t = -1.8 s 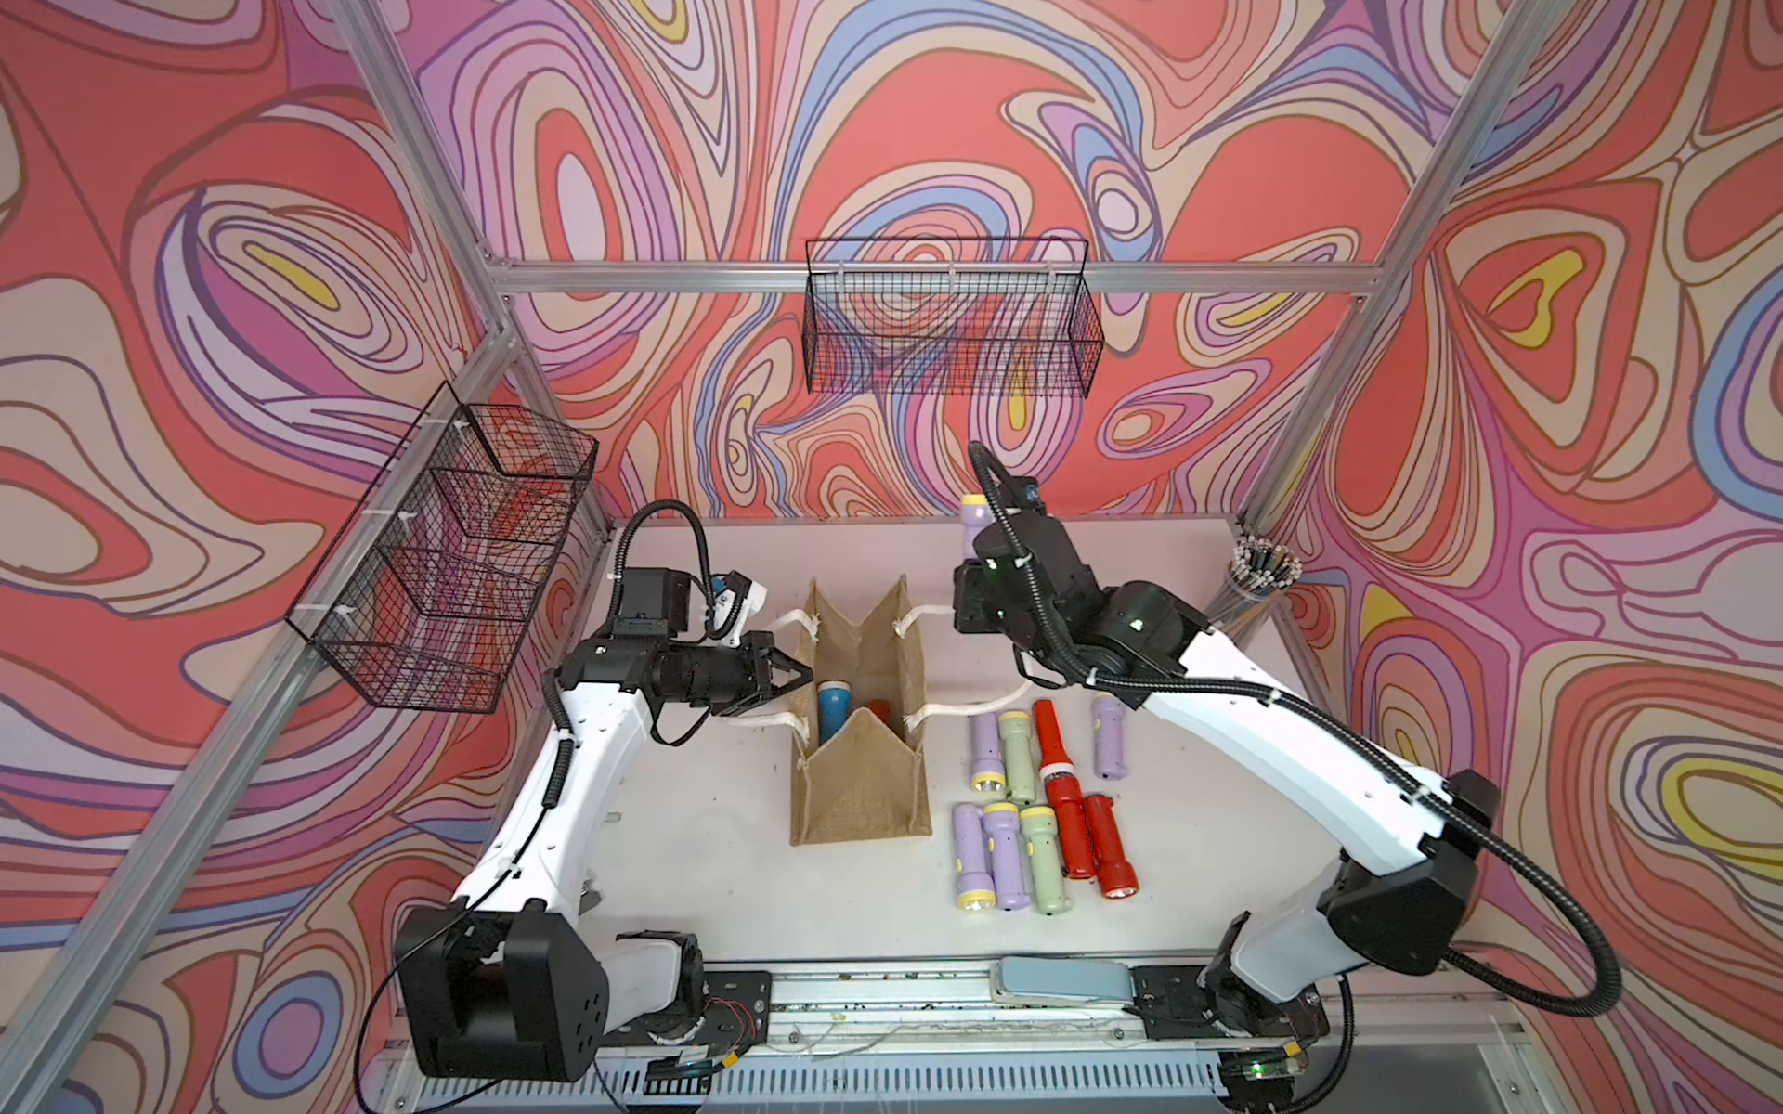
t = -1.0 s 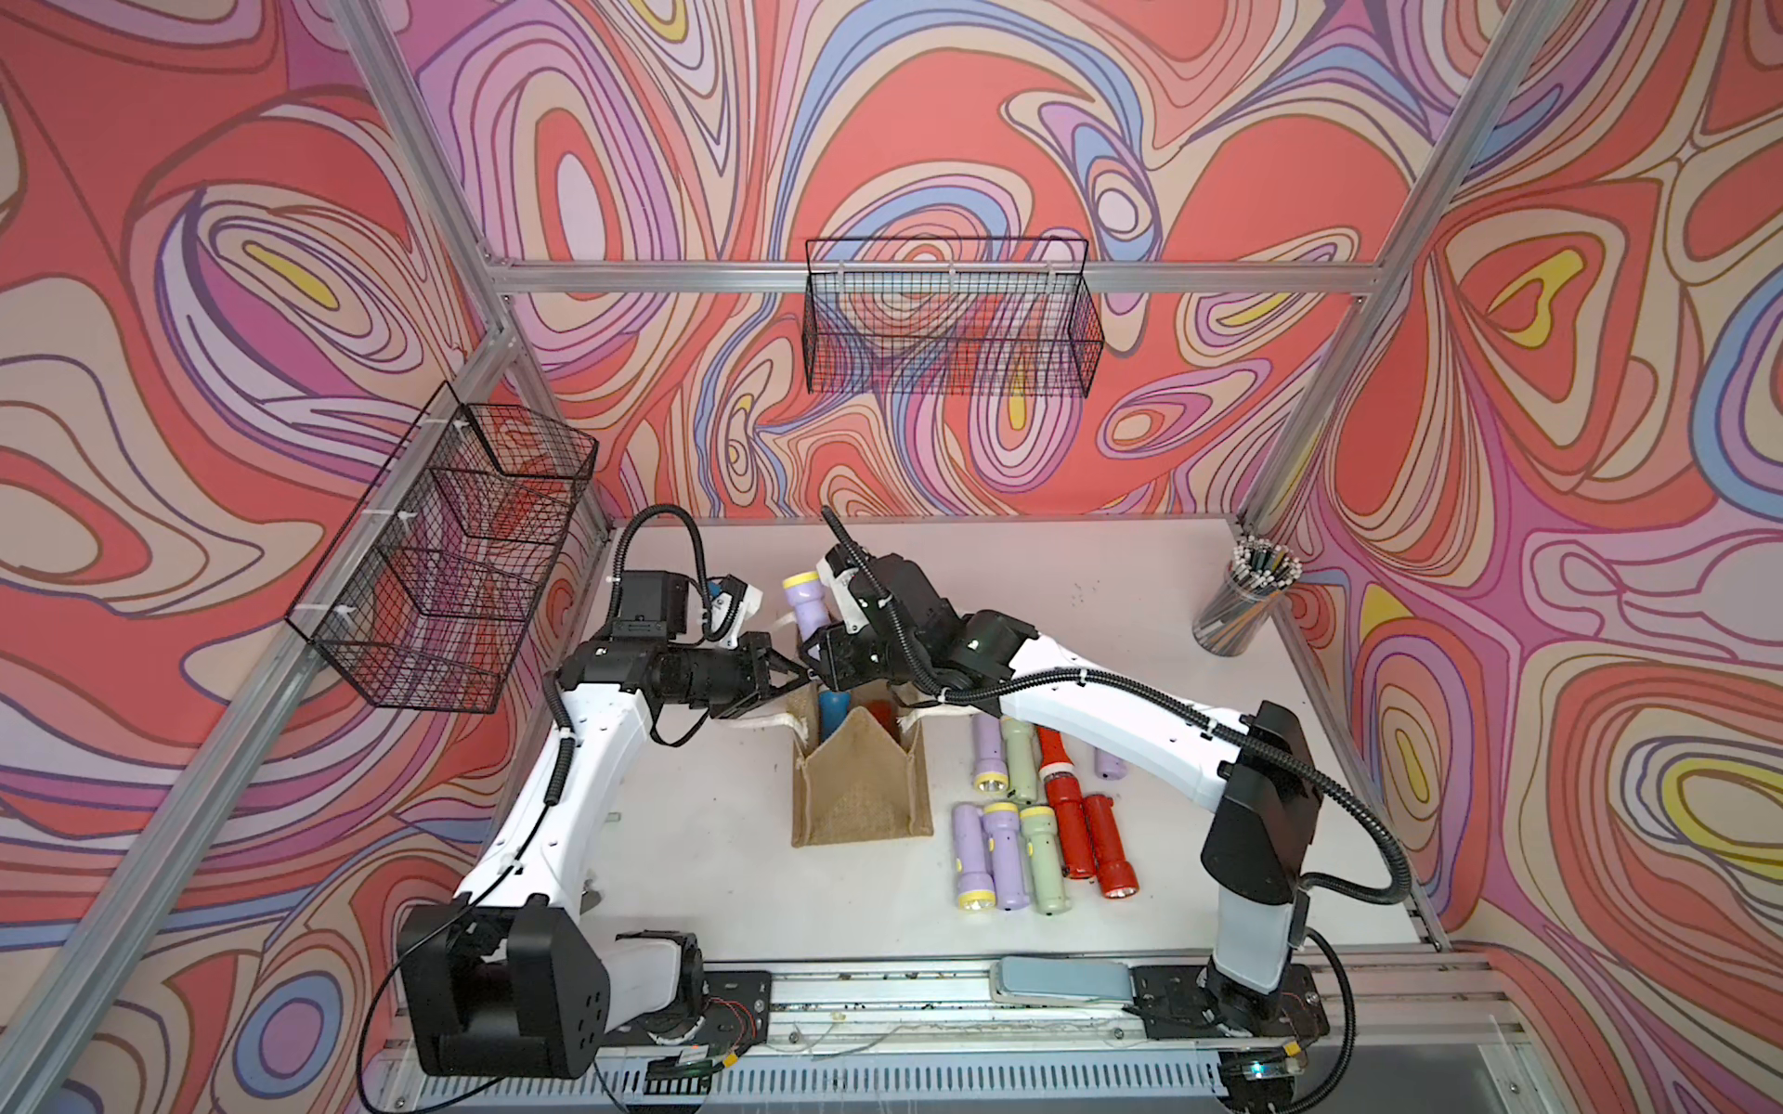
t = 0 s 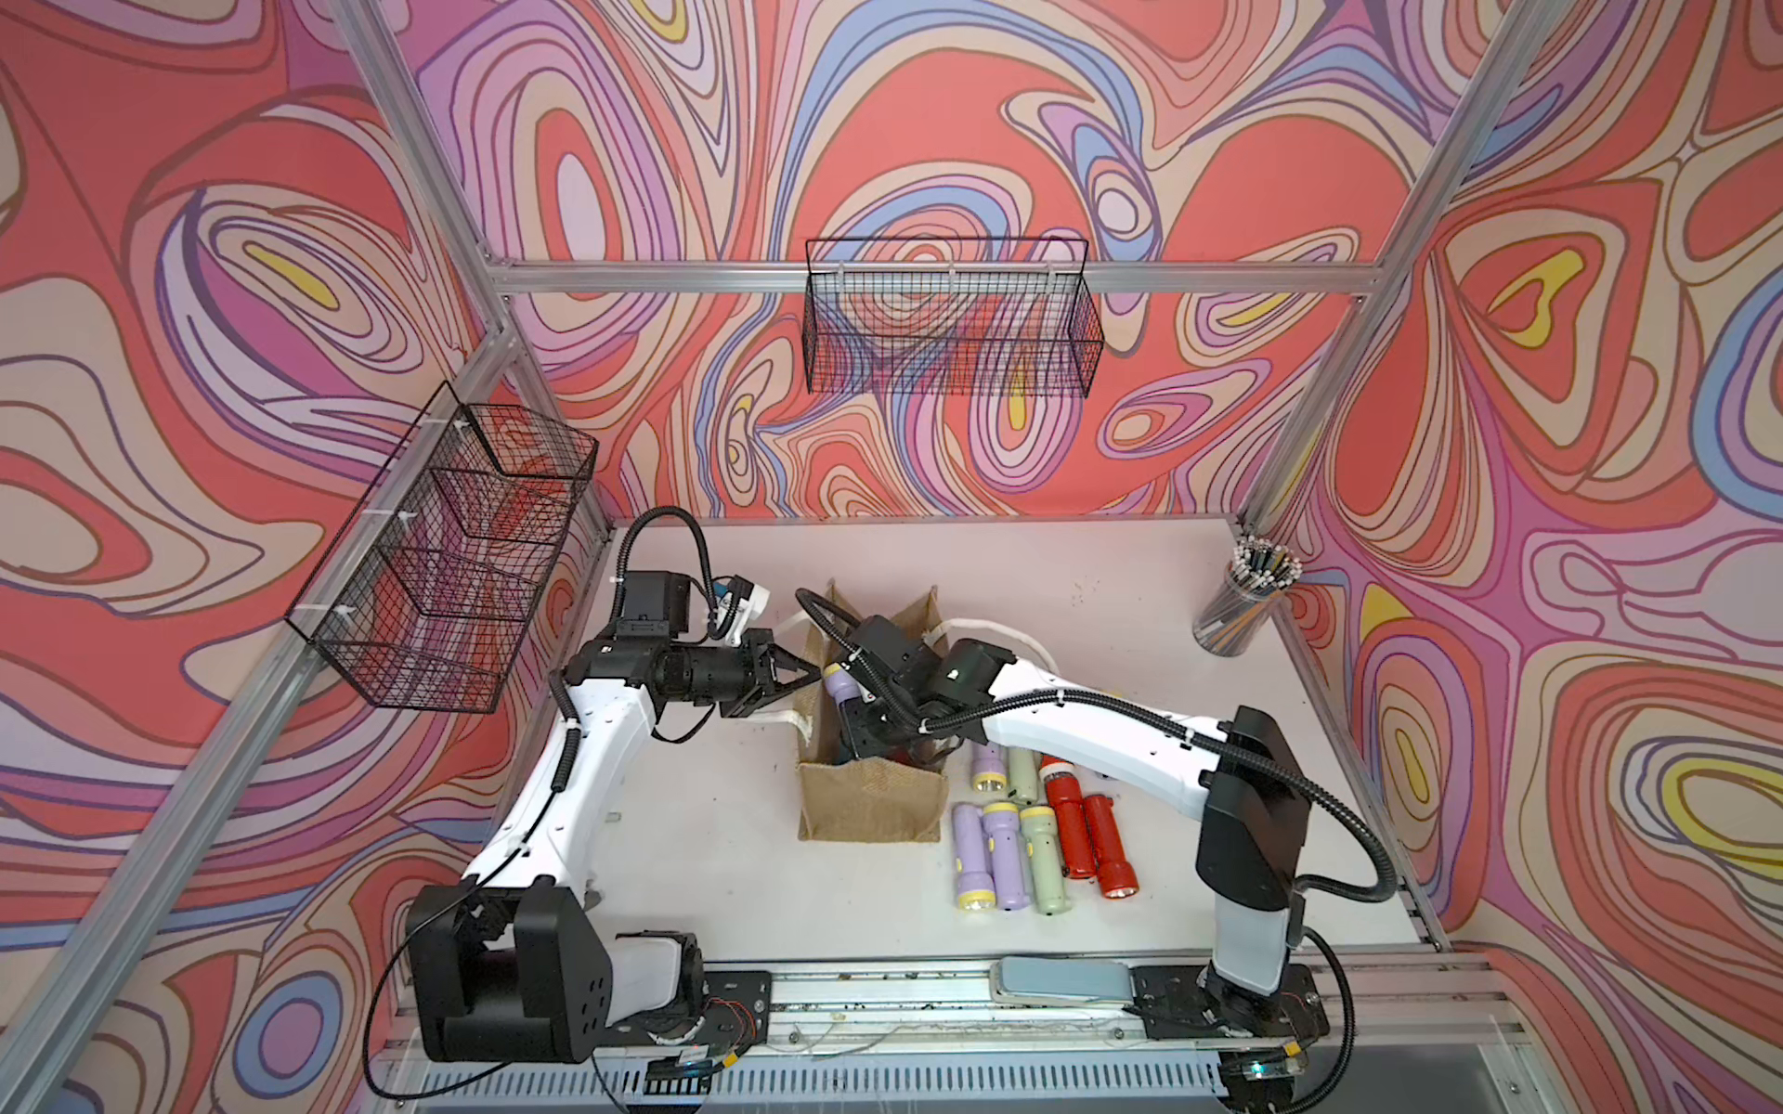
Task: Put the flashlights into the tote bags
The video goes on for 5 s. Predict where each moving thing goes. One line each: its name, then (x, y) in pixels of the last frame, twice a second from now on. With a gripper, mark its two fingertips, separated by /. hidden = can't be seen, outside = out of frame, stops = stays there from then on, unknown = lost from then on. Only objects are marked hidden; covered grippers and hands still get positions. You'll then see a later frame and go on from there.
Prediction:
right gripper: (839, 721)/(869, 710) (842, 728)/(871, 717) (844, 734)/(874, 722) (847, 740)/(882, 726) (838, 732)/(876, 720) (825, 707)/(866, 696) (902, 653)/(946, 646) (1059, 666)/(1103, 666) (1112, 726)/(1151, 727) (1087, 747)/(1130, 750) (1078, 749)/(1123, 752)

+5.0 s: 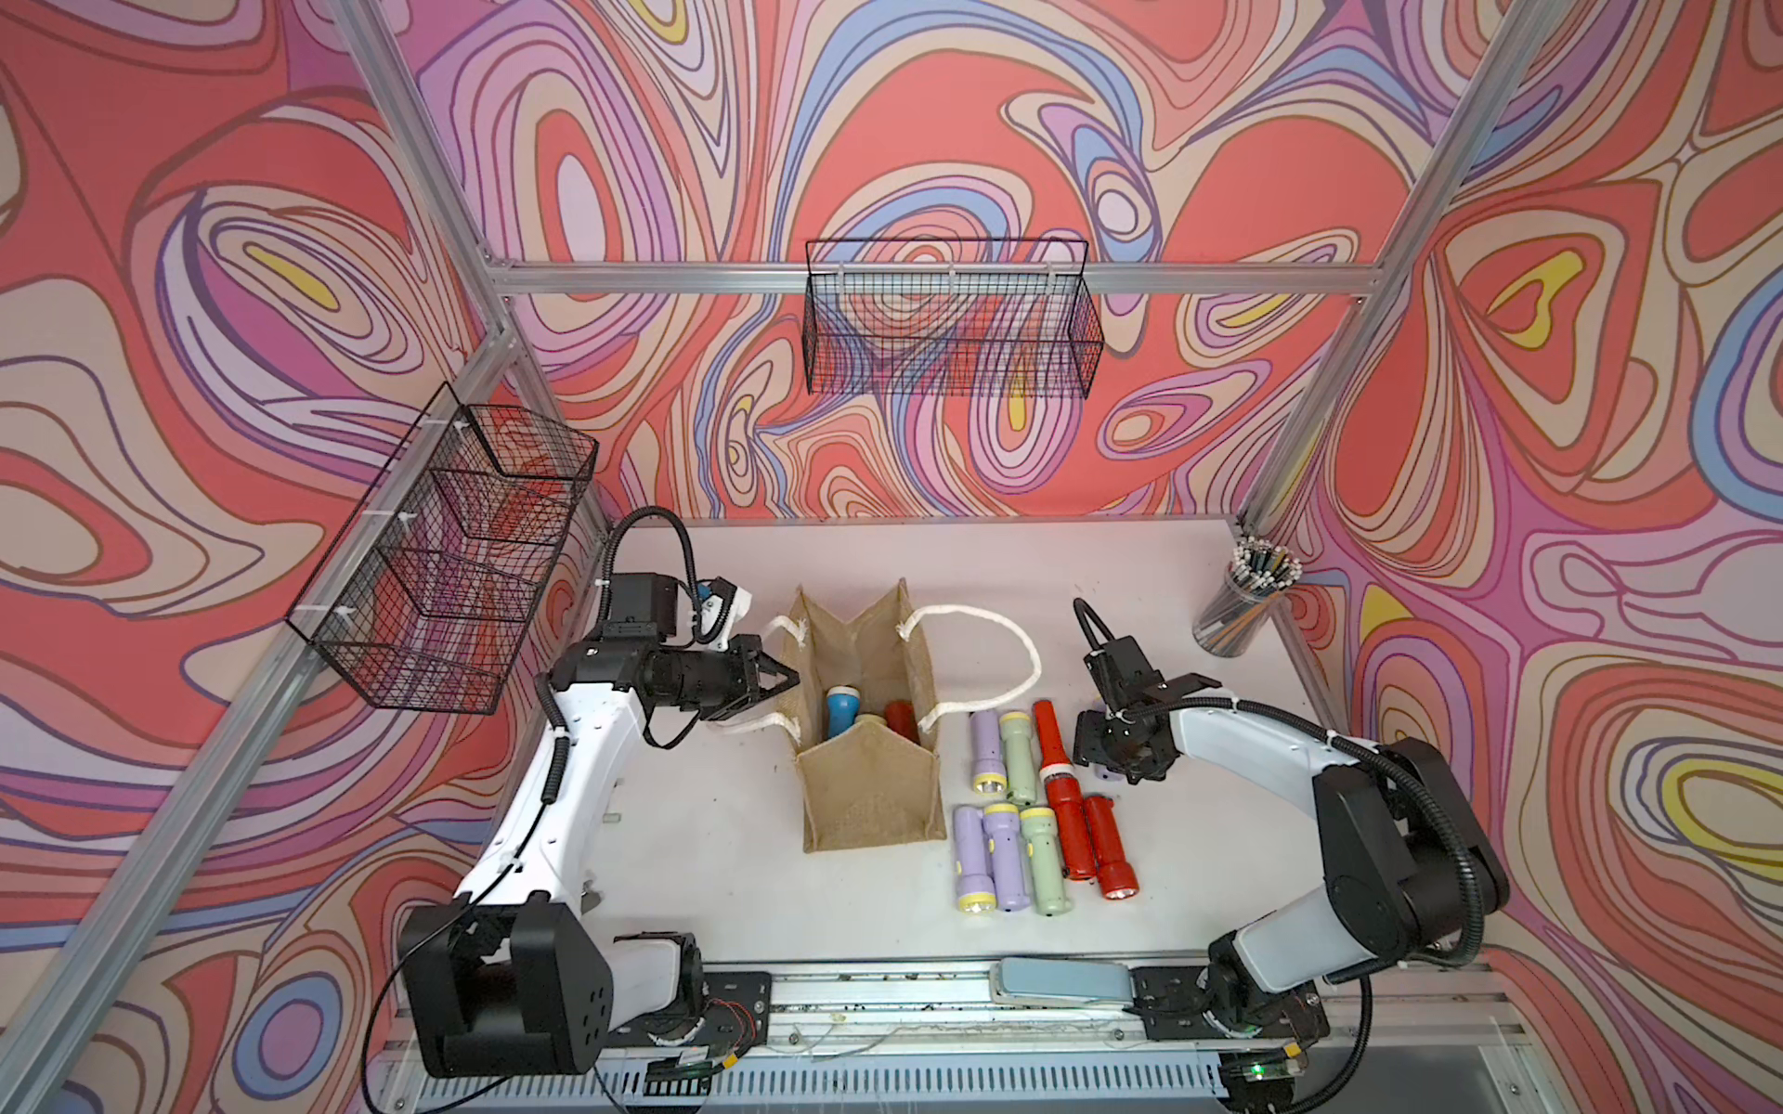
purple flashlight: (1109, 735) (1109, 735) (1115, 731) (1123, 638) (1000, 557) (879, 603) (844, 648) (855, 679) hidden hidden hidden
right gripper: (1078, 749)/(1123, 752) (1086, 747)/(1123, 748) (1096, 740)/(1129, 740) (1103, 652)/(1140, 654) (981, 585)/(1020, 582) (867, 634)/(901, 624) (837, 675)/(868, 664) (848, 704)/(879, 691) (867, 721)/(897, 709) stops

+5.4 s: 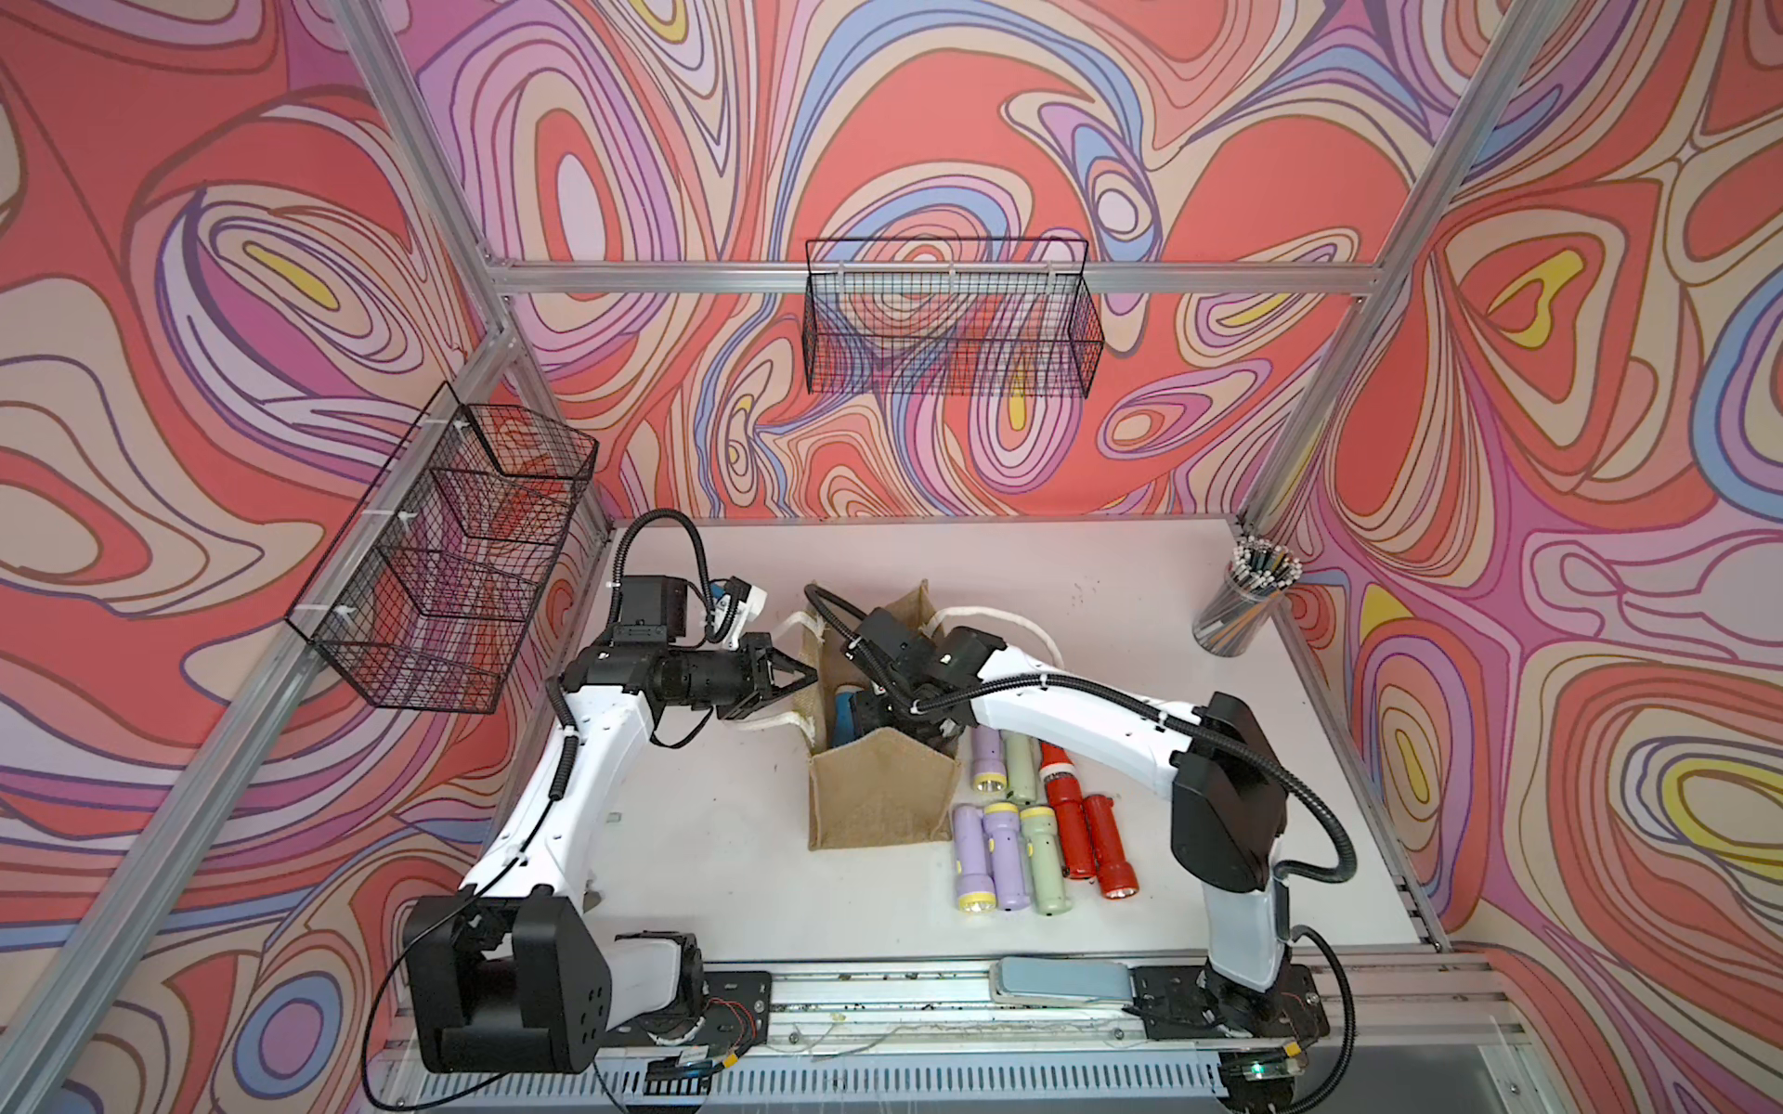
red flashlight: (1109, 847) (1109, 847) (1109, 847) (1109, 847) (1109, 847) (1109, 847) (1111, 847) (1115, 796) (1120, 733) (1125, 670) (981, 585)
right gripper: (858, 716)/(900, 705) (914, 672)/(957, 666) (1000, 654)/(1045, 654) (1114, 735)/(1156, 741) (1089, 786)/(1131, 790) (1086, 814)/(1125, 815) (1091, 828)/(1125, 828) (1096, 780)/(1130, 781) (1100, 718)/(1135, 720) (1105, 656)/(1141, 658) (961, 571)/(997, 574)

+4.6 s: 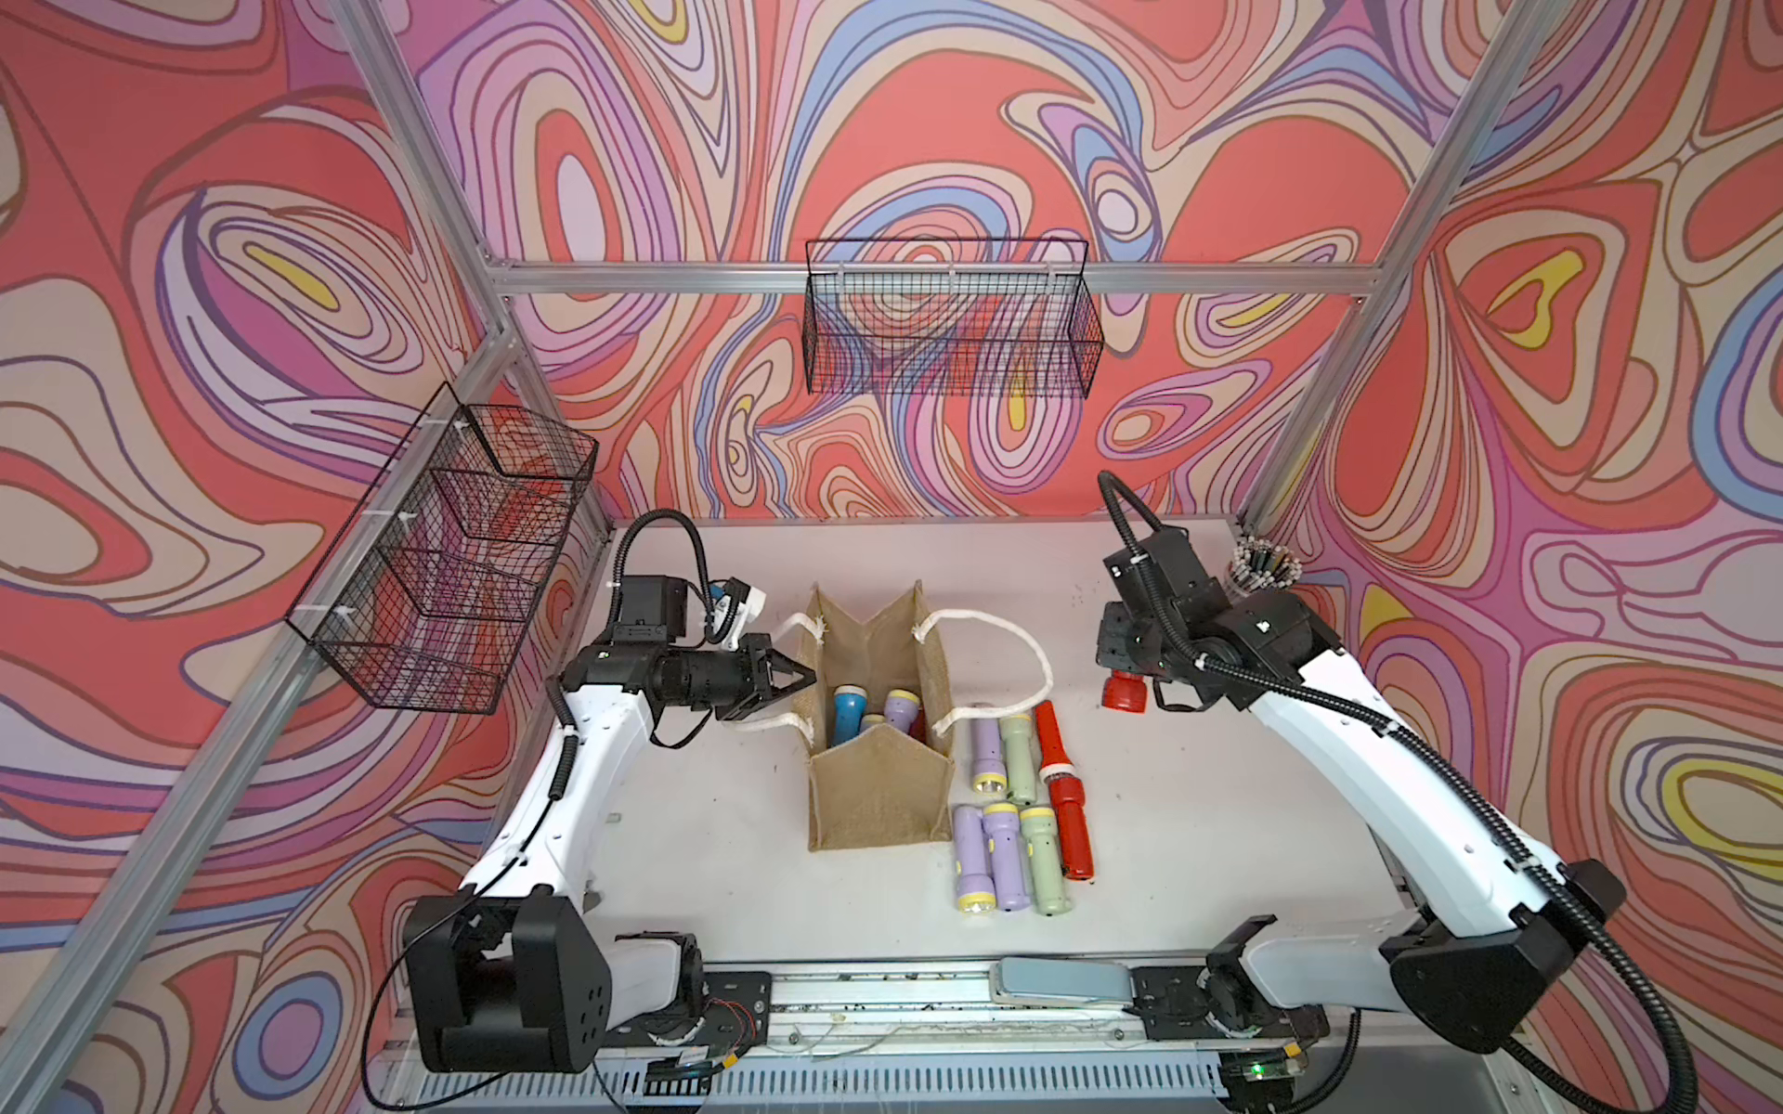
red flashlight: (1125, 657) (957, 594) (860, 640) (844, 688) hidden hidden (841, 735) stops
right gripper: (1106, 643)/(1142, 646) (937, 579)/(973, 581) (838, 624)/(874, 621) (825, 678)/(861, 672) (850, 708)/(882, 699) (853, 707)/(892, 699) (858, 687)/(899, 680) (927, 674)/(969, 672) (1051, 670)/(1093, 673) (1085, 693)/(1126, 697) (1059, 714)/(1098, 715)

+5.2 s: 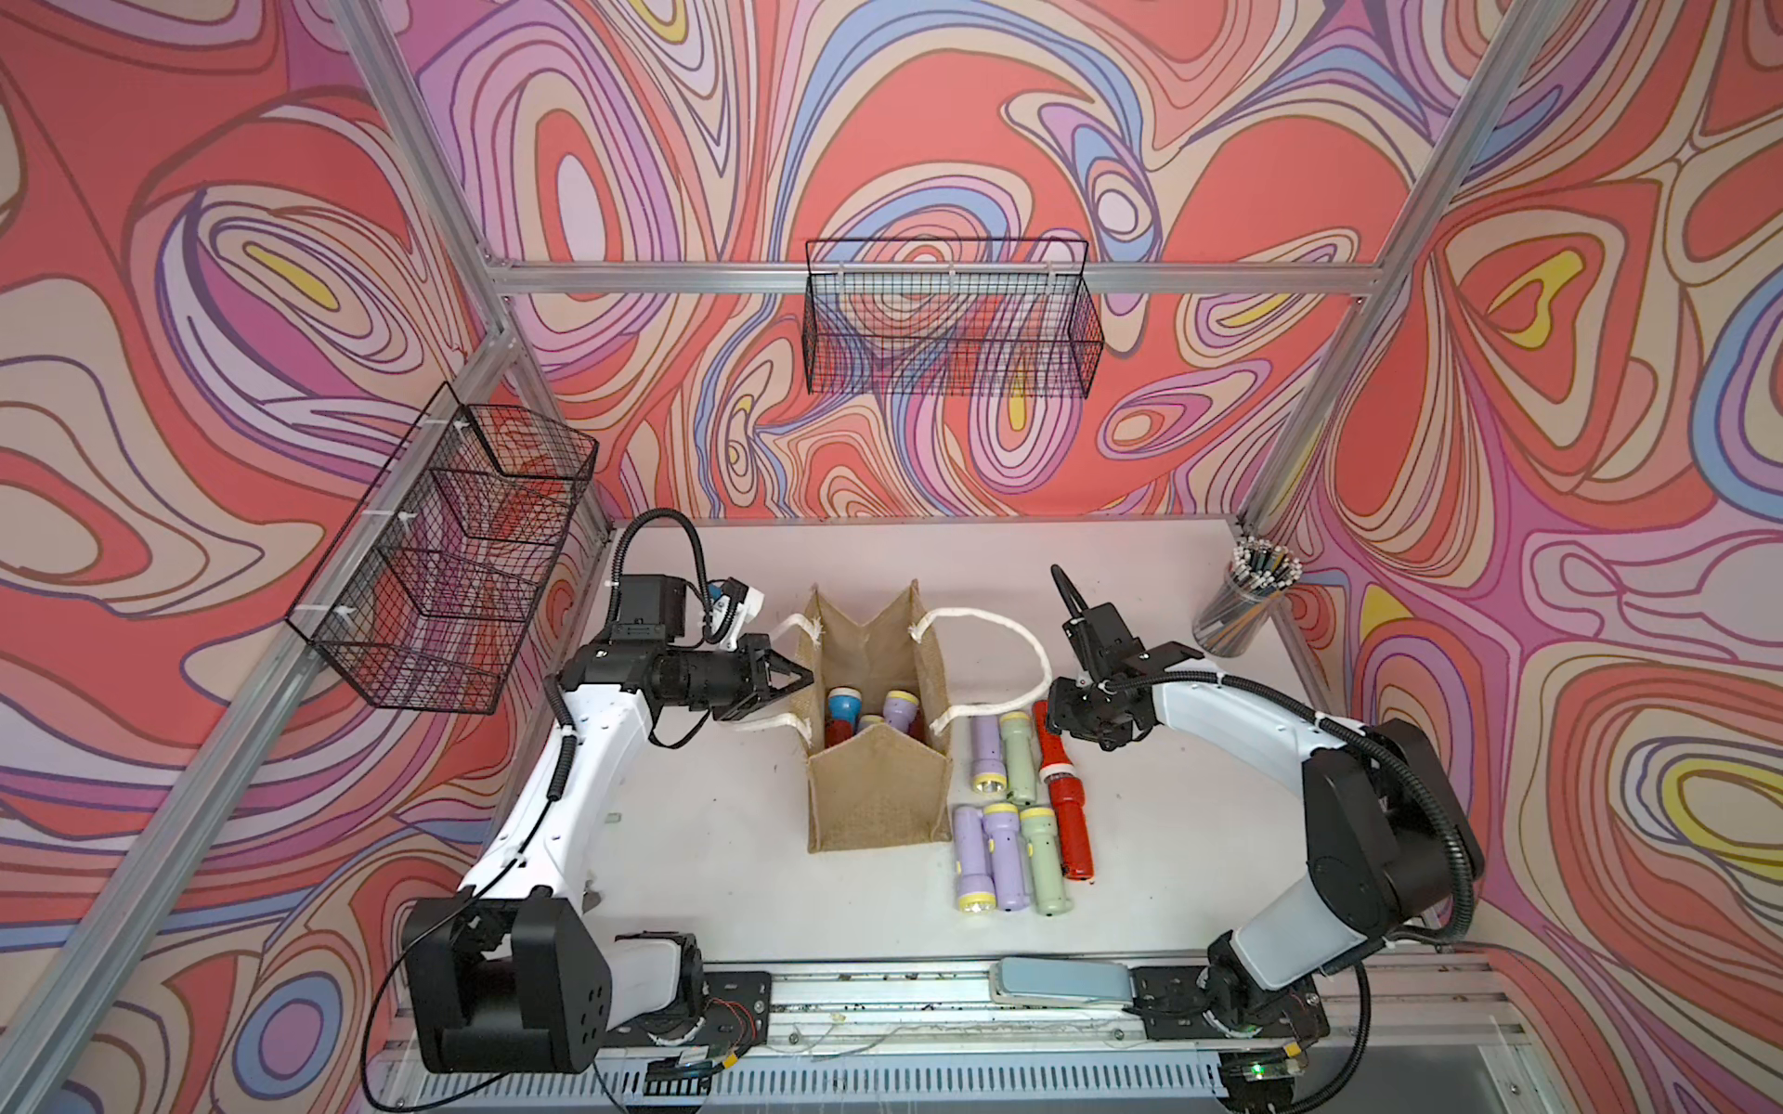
red flashlight with white rim: (1053, 744) (1053, 744) (1058, 744) (1071, 743) (1082, 731) (1061, 680) (1022, 629) (932, 604) (840, 687) (858, 716) hidden
right gripper: (1048, 716)/(1087, 716) (1036, 713)/(1075, 713) (1039, 719)/(1074, 719) (1051, 722)/(1085, 719) (1062, 715)/(1096, 712) (1038, 667)/(1073, 663) (999, 616)/(1035, 611) (911, 586)/(947, 583) (817, 668)/(852, 662) (844, 704)/(877, 695) (856, 717)/(887, 705)

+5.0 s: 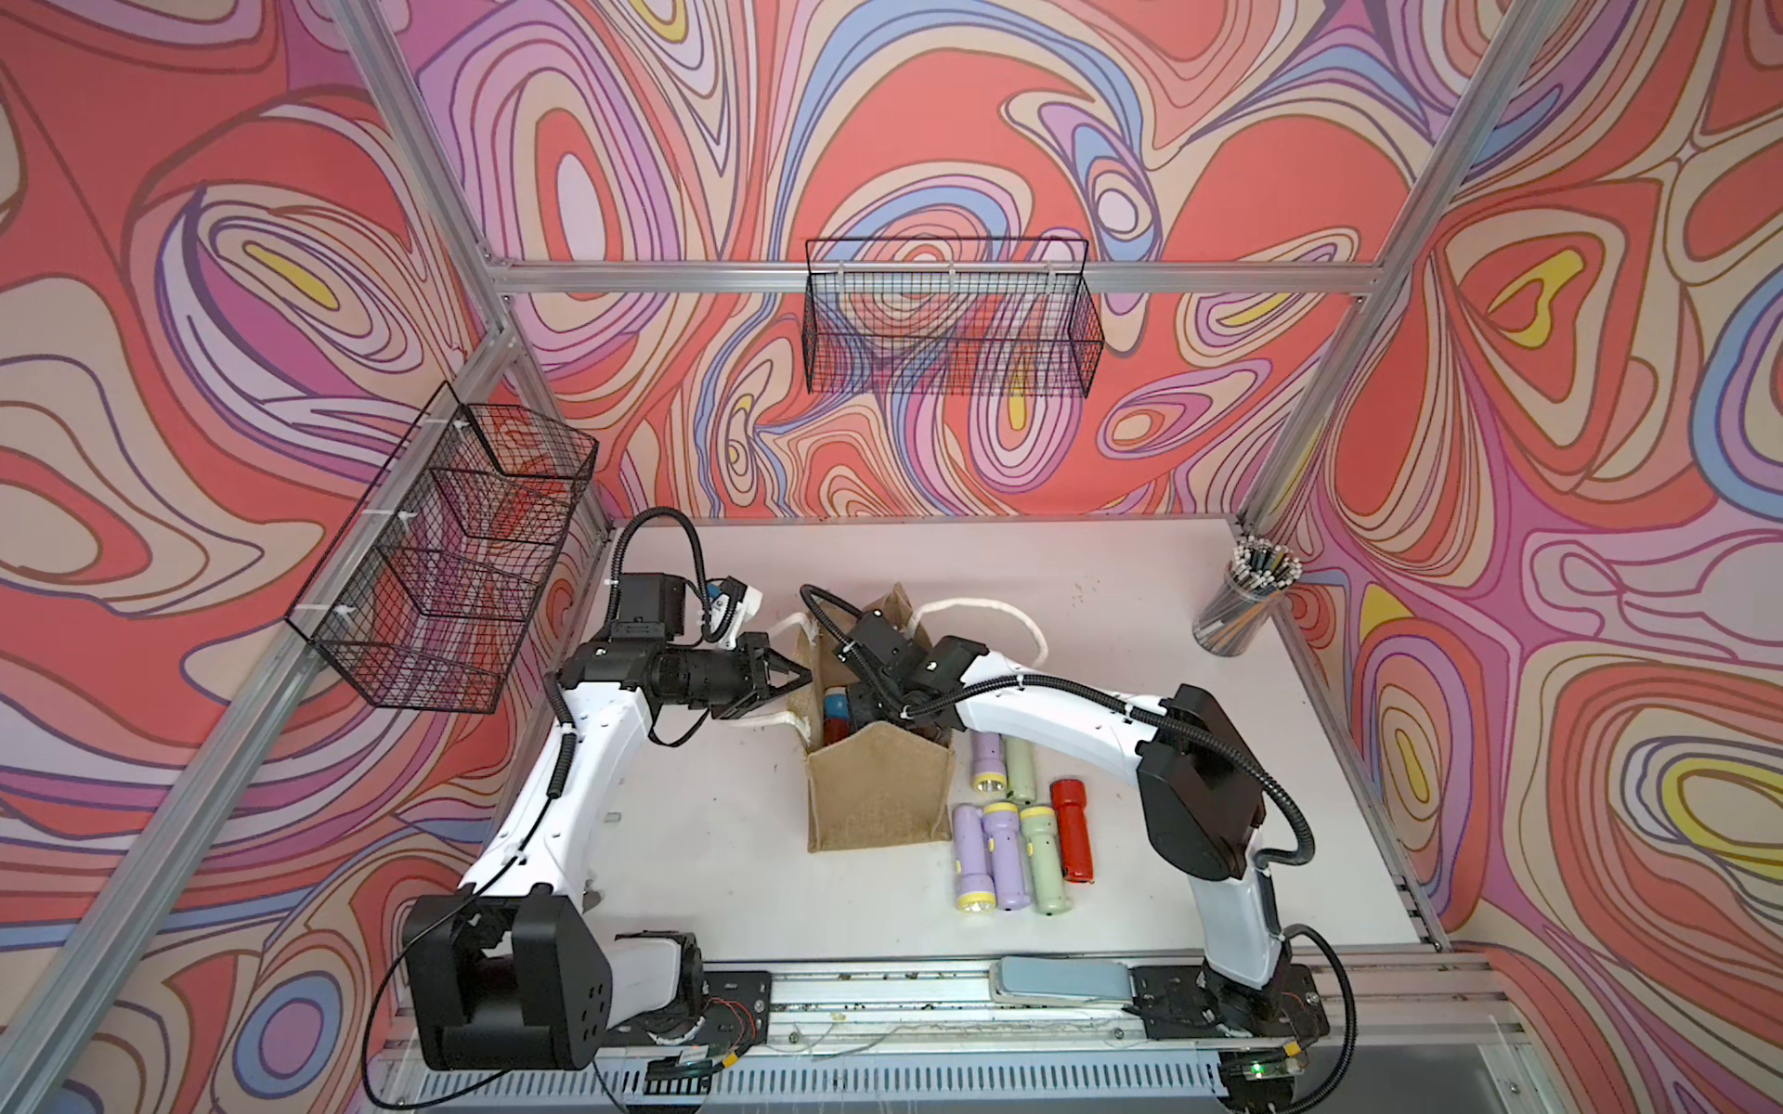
red flashlight: (1073, 830) (1073, 830) (1073, 830) (1073, 830) (1073, 830) (1073, 830) (1073, 830) (1073, 830) (1077, 830) hidden (1190, 607)
right gripper: (855, 716)/(886, 705) (864, 723)/(899, 712) (850, 711)/(891, 701) (911, 700)/(953, 696) (1047, 702)/(1088, 707) (1083, 789)/(1122, 797) (1065, 829)/(1104, 836) (1056, 846)/(1095, 849) (1060, 843)/(1095, 845) (1069, 797)/(1102, 804) (1148, 661)/(1184, 672)

